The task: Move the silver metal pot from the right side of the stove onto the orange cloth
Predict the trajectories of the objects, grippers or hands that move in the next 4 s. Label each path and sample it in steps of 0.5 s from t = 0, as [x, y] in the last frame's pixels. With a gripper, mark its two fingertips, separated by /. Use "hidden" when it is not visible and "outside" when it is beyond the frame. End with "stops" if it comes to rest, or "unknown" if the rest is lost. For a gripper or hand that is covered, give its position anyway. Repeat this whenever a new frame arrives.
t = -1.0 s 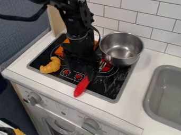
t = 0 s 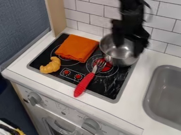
silver metal pot: [121, 49] [121, 49] [121, 49] [112, 43] [95, 33] [86, 32] [82, 35] [77, 39] [75, 41]
black robot gripper: [118, 47]/[136, 57] [131, 56]/[144, 64] [132, 60]/[138, 65] [123, 54]/[127, 58] [108, 42]/[112, 46] [99, 39]/[104, 43] [94, 43]/[100, 47] [89, 46]/[97, 51] [86, 48]/[94, 53]

